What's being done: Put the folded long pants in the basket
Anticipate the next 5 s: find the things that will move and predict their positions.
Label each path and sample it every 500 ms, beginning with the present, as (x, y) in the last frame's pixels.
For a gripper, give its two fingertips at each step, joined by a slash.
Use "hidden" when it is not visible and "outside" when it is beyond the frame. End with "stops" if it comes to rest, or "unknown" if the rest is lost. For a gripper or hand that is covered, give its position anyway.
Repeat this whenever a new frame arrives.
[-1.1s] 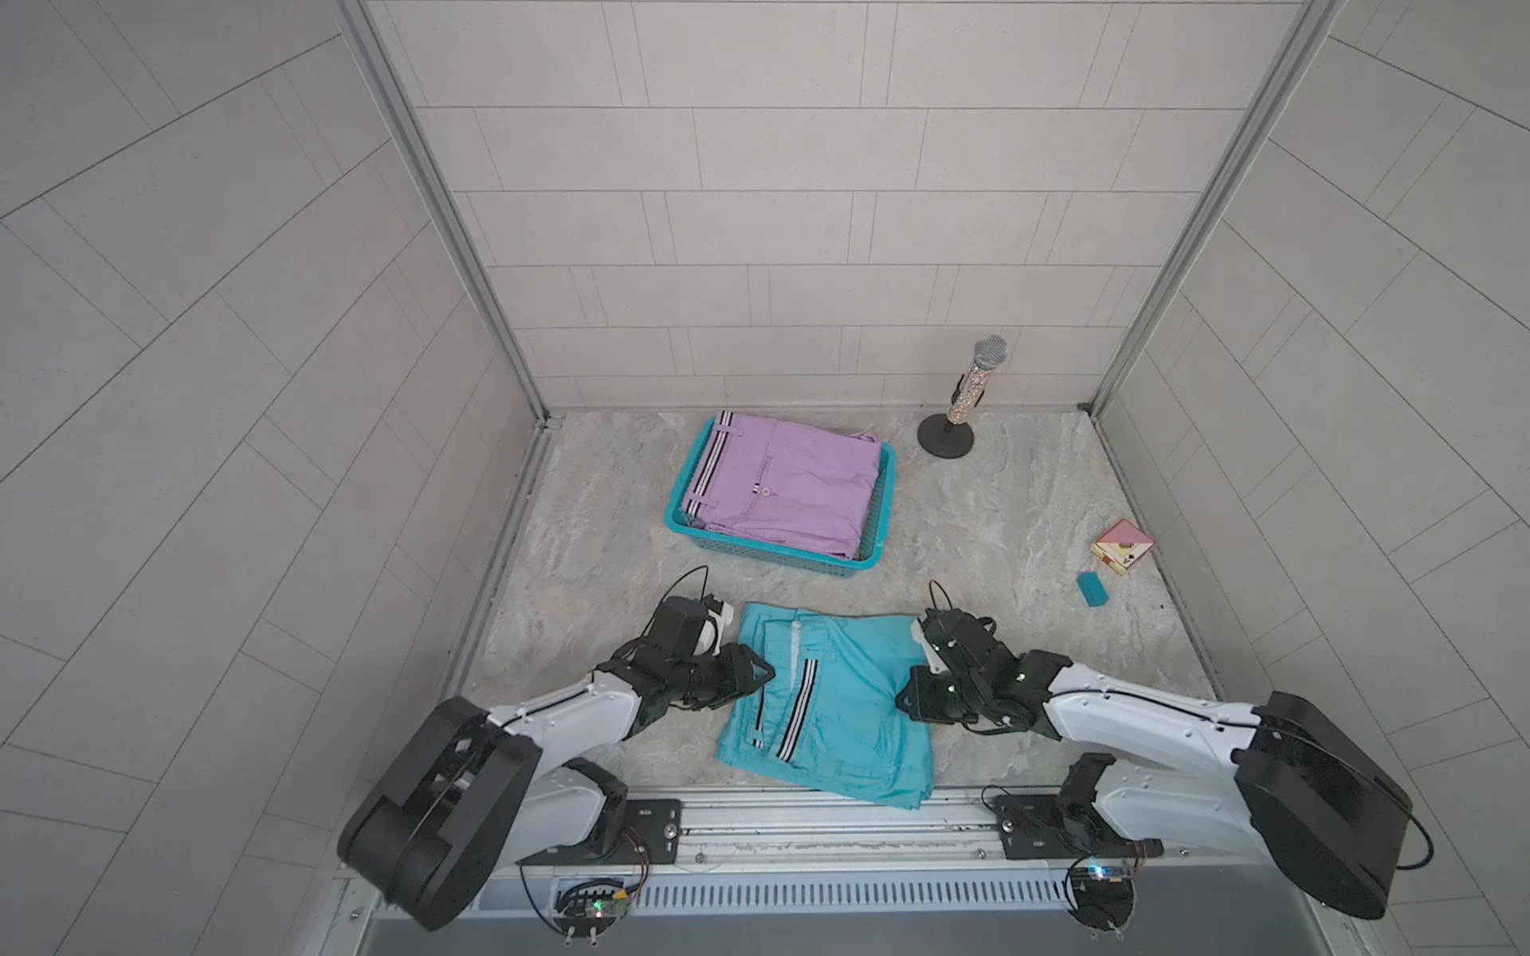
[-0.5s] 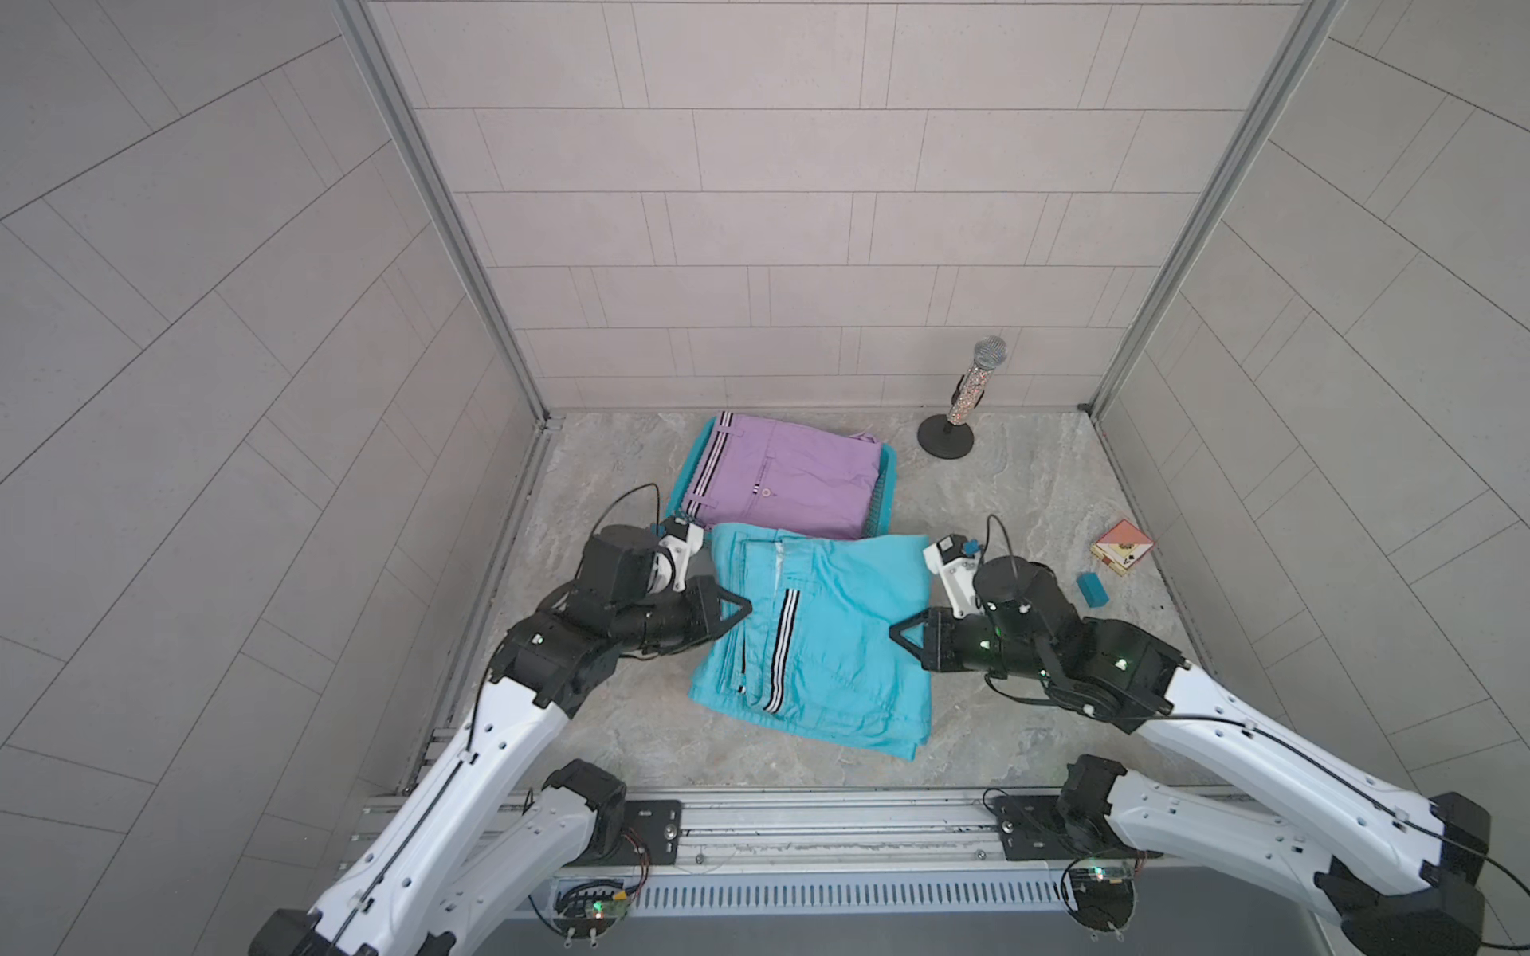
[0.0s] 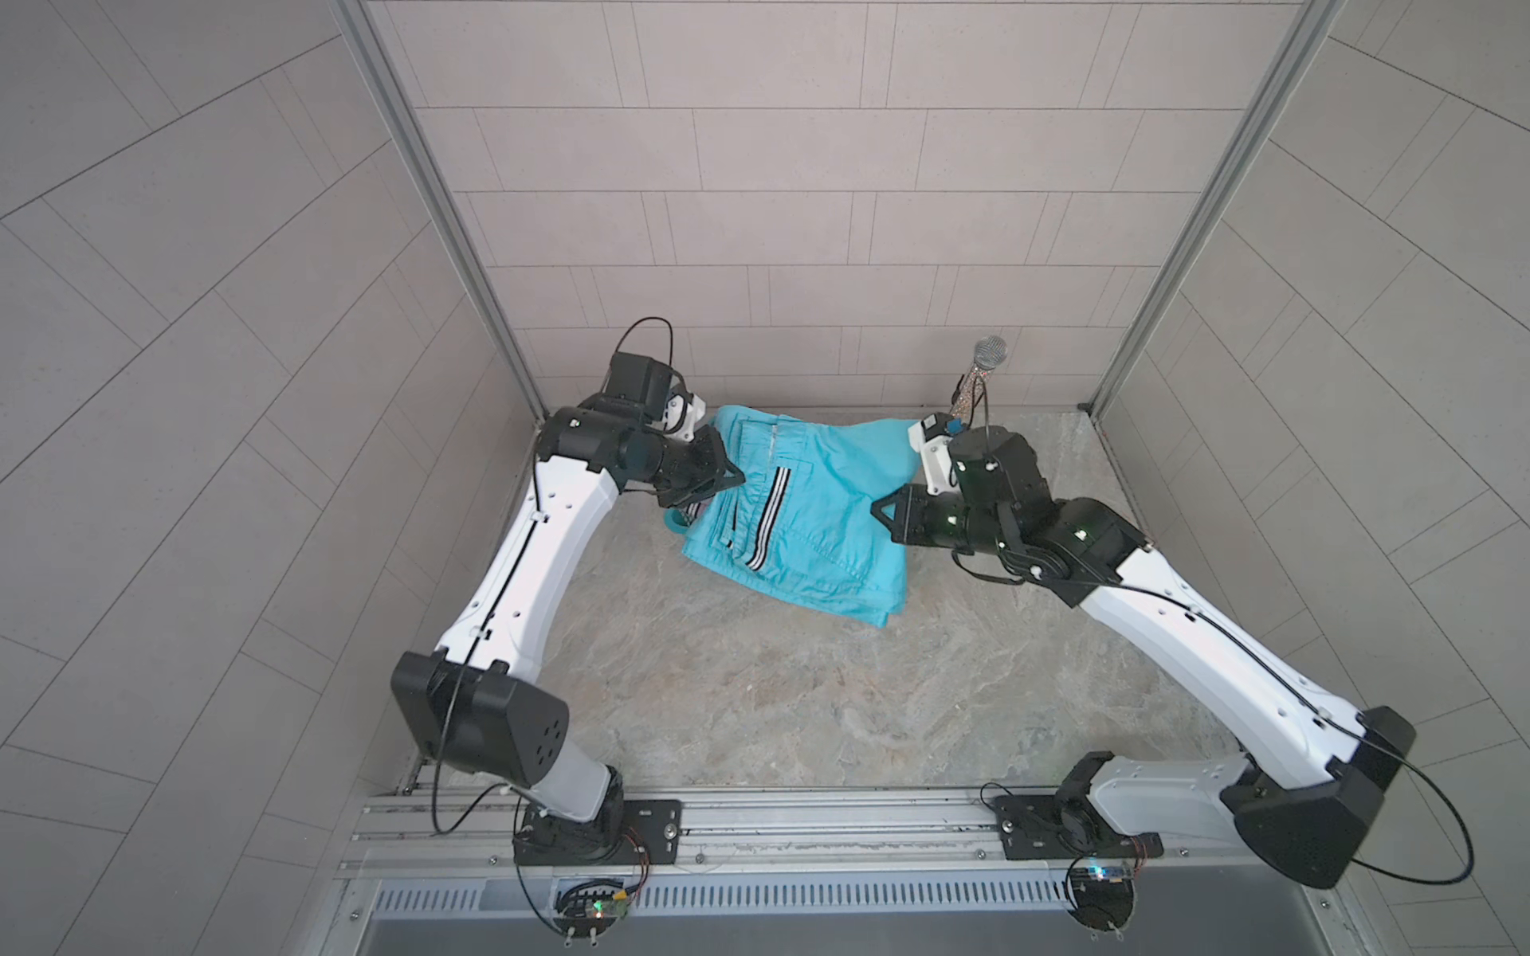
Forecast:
folded turquoise pants: (806, 511) (791, 483) stops
left gripper: (743, 476)/(741, 483) (743, 449)/(741, 456) (741, 476)/(736, 480) (739, 473)/(734, 480) (741, 456)/(712, 478) (748, 507)/(741, 511) (748, 490)/(741, 497) (770, 433)/(763, 440) (713, 474)/(728, 477) (656, 515)/(693, 515) (614, 543)/(668, 538)
right gripper: (870, 504)/(873, 511) (844, 476)/(846, 483) (844, 504)/(849, 511) (841, 497)/(846, 504) (849, 483)/(861, 502) (815, 538)/(822, 545) (822, 516)/(830, 526) (837, 459)/(844, 466) (883, 497)/(909, 504) (929, 534)/(974, 541) (961, 554)/(1020, 561)

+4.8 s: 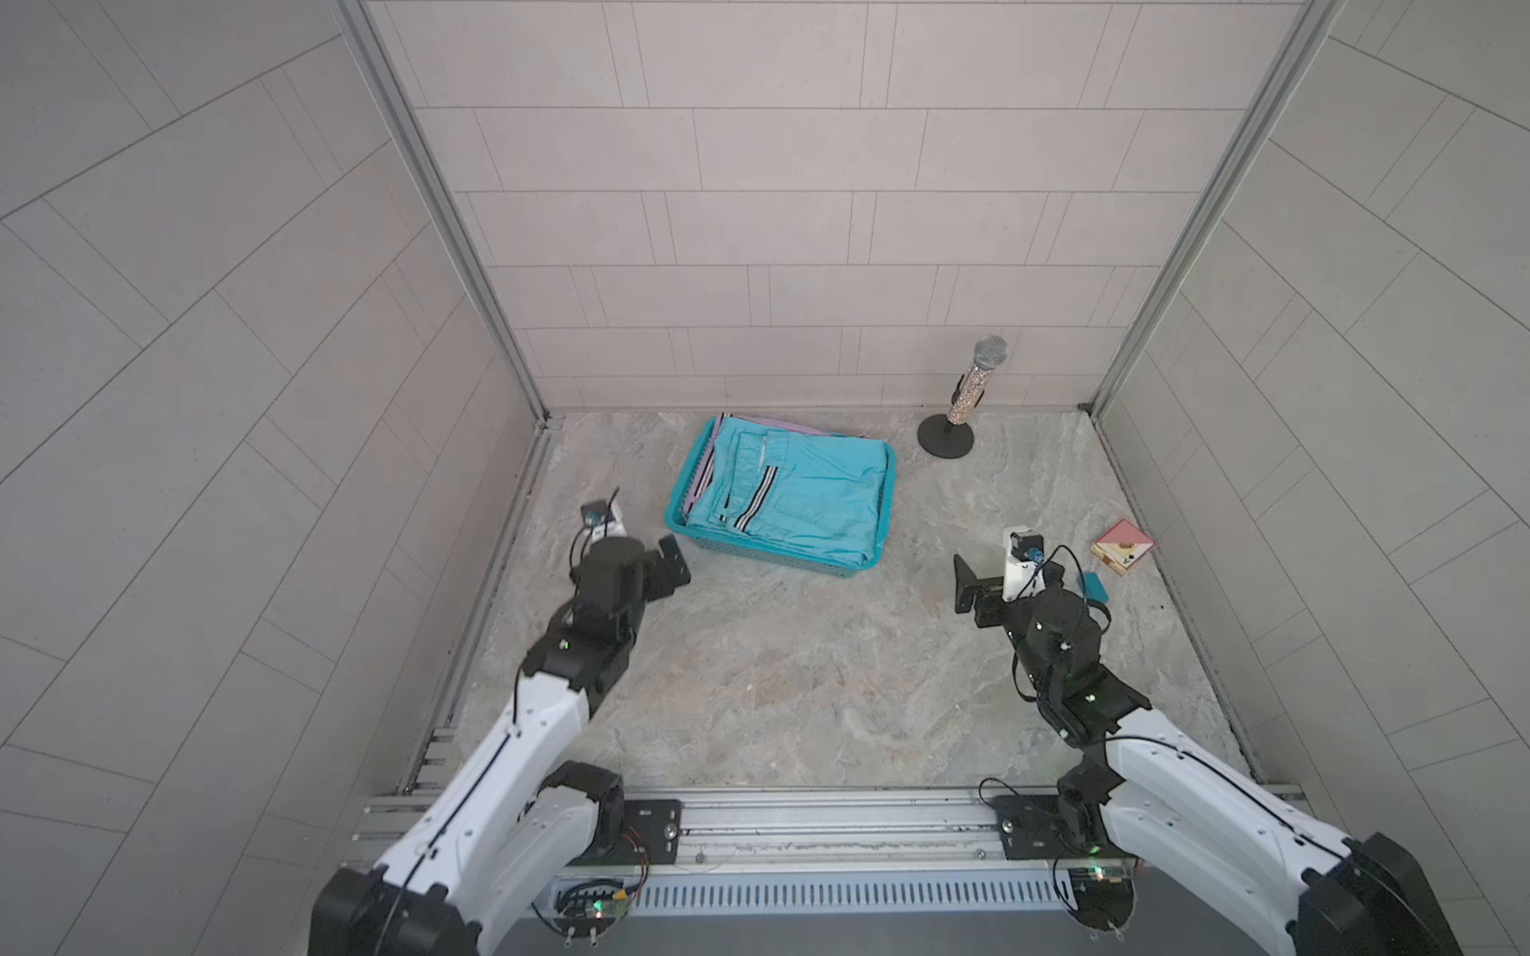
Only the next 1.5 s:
left gripper: (621, 540)/(672, 538) (604, 547)/(662, 538) (587, 553)/(653, 538) (569, 559)/(643, 538)
right gripper: (956, 557)/(1014, 564) (967, 549)/(1030, 556) (979, 541)/(1045, 548) (990, 533)/(1061, 540)

